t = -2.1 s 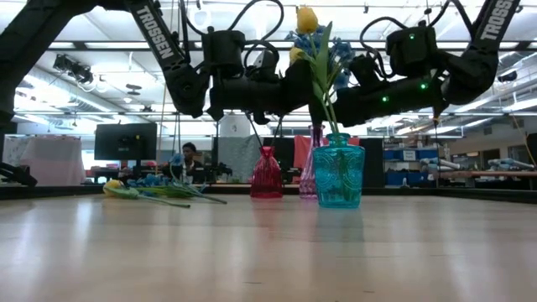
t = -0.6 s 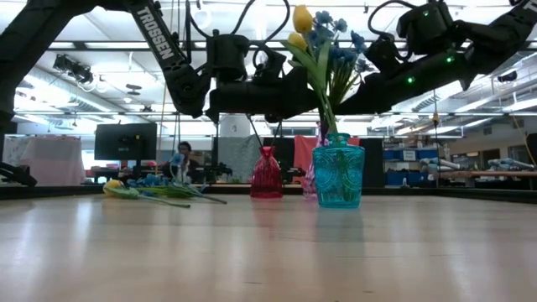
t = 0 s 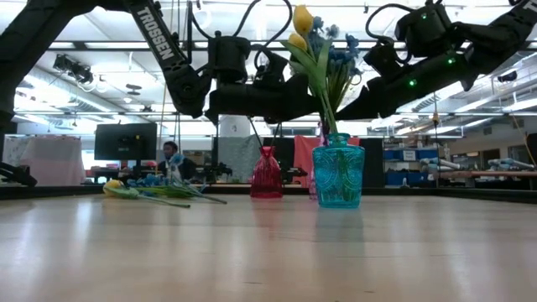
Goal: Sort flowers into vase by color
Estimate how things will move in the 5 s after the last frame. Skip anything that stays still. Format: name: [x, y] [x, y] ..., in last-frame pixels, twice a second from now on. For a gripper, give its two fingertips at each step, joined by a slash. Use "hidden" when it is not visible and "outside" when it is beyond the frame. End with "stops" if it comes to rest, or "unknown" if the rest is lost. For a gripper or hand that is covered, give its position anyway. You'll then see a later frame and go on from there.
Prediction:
robot's left gripper: [323, 105]/[328, 103] [324, 105]/[327, 104] [324, 108]/[327, 107] [325, 108]/[327, 107] [325, 114]/[328, 113] [325, 124]/[327, 123] [325, 125]/[327, 124] [323, 123]/[331, 121] [308, 129]/[320, 129] [278, 119]/[289, 118] [256, 123]/[267, 119]
robot's right gripper: [334, 117]/[337, 116] [338, 133]/[342, 135] [318, 142]/[322, 144] [321, 144]/[323, 146] [321, 145]/[324, 147] [321, 146]/[324, 147] [321, 146]/[324, 147] [321, 146]/[324, 147] [321, 145]/[324, 146] [322, 145]/[324, 146] [323, 149]/[326, 150]

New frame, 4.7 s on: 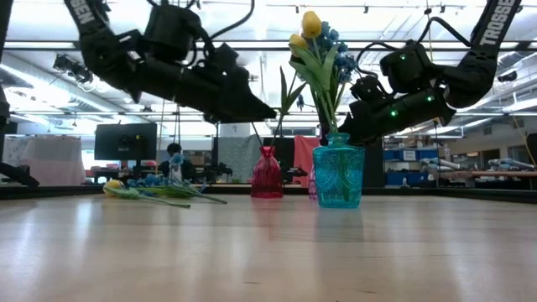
robot's left gripper: [265, 118]/[276, 114] [247, 128]/[257, 124] [234, 119]/[244, 116] [224, 123]/[233, 121] [187, 117]/[194, 110] [179, 128]/[189, 115] [182, 117]/[195, 105] [173, 158]/[189, 147] [190, 153]/[207, 144] [211, 132]/[223, 120] [139, 165]/[149, 155]
robot's right gripper: [322, 145]/[324, 146] [326, 153]/[329, 154] [345, 137]/[348, 142] [369, 130]/[373, 136] [385, 93]/[391, 106] [386, 75]/[389, 92] [387, 61]/[386, 77] [385, 78]/[385, 86] [384, 81]/[385, 82] [384, 91]/[385, 91] [386, 79]/[385, 83]

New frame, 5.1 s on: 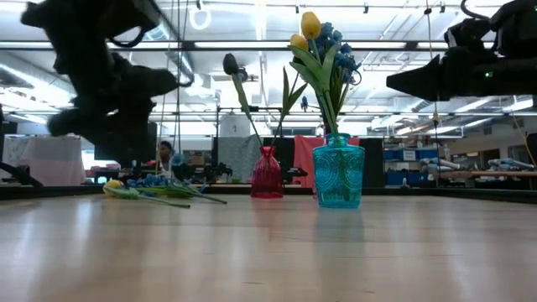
yellow tulip: [141, 194] [141, 194] [141, 194] [139, 194] [143, 184] [164, 130] [195, 66] [232, 43] [269, 51] [276, 55] [239, 42]
blue flower sprig: [173, 185] [173, 185] [173, 185] [185, 186] [209, 187] stops
robot's left gripper: [133, 167]/[148, 161] [124, 179]/[144, 174] [128, 199]/[150, 194] [131, 201]/[141, 200] [122, 201]/[122, 201] [157, 135]/[157, 135] [200, 58]/[200, 58] [213, 60]/[214, 60] [248, 64]/[249, 64] [256, 76]/[256, 76] [229, 49]/[230, 48]
robot's right gripper: [386, 80]/[386, 84] [383, 17]/[384, 23] [379, 37]/[378, 41] [382, 38]/[378, 43] [386, 39]/[381, 43] [390, 51]/[387, 54] [389, 56]/[388, 60] [403, 3]/[391, 23] outside/[397, 6] [417, 7]/[401, 36] outside/[396, 26]

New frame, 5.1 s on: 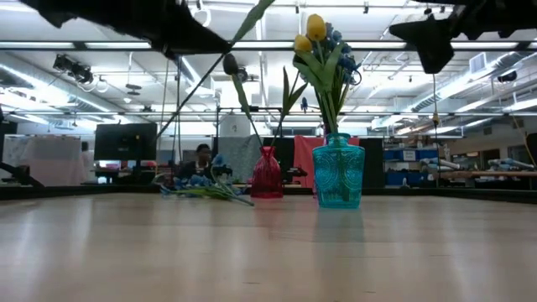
yellow tulip: [233, 40] [243, 39] [242, 28] [241, 17] [241, 8] [246, 6] [259, 3] [259, 3] [276, 5] [298, 7] [338, 7]
robot's left gripper: [230, 48]/[230, 48] [247, 33]/[247, 32] [253, 1]/[253, 0] outside outside outside outside outside [269, 7]/outside [264, 25]/[266, 15] [268, 107]/[271, 102]
robot's right gripper: outside/[390, 29] outside/[354, 33] outside/[307, 5] outside outside outside outside outside outside outside outside

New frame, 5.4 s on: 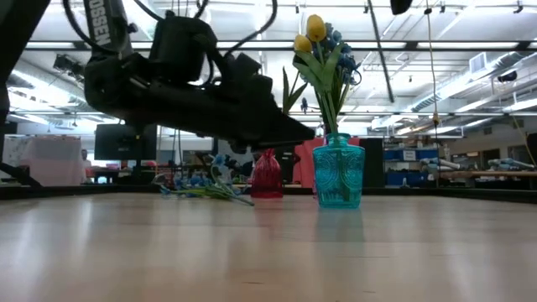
yellow tulip: [371, 7] [363, 10] [357, 15] [349, 17] [345, 19] [342, 21] [337, 32] [327, 57] [342, 70] [344, 80] [344, 80]
robot's left gripper: [303, 138]/[313, 133] [309, 151]/[328, 143] [327, 174]/[349, 174] [338, 179]/[361, 179] [342, 178]/[359, 178] [342, 179]/[359, 178] stops
robot's right gripper: outside outside outside outside outside outside [320, 6]/[321, 9] [307, 45]/[308, 46] [327, 74]/[328, 76] [331, 95]/[332, 97] [332, 94]/[336, 103]

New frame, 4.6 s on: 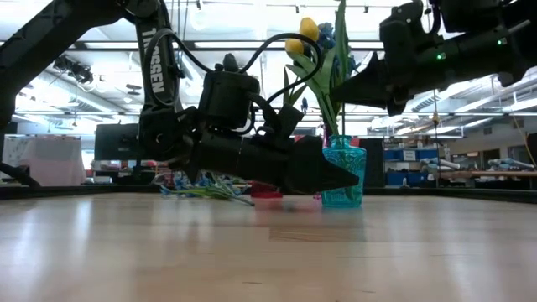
yellow tulip: [343, 82] [345, 79] [348, 74] stops
dark tulip: hidden hidden hidden hidden hidden hidden hidden [29, 206] [67, 176] [123, 132] [156, 115]
robot's left gripper: [339, 180]/[357, 179] [336, 184]/[358, 183] [292, 160]/[309, 160] [245, 162]/[258, 144] [146, 154]/[146, 146] [38, 168]/outside outside outside [36, 203]/[33, 204] [126, 137]/[124, 138] [155, 119]/[153, 121]
robot's right gripper: [330, 95]/[332, 97] [338, 90]/[344, 103] [369, 76]/[371, 91] [389, 95]/[386, 105] [412, 85]/[397, 96] [440, 71]/[410, 87] [437, 72]/[408, 87] [430, 56]/[404, 74] [430, 48]/[403, 69] outside/[411, 10] outside/[360, 21]

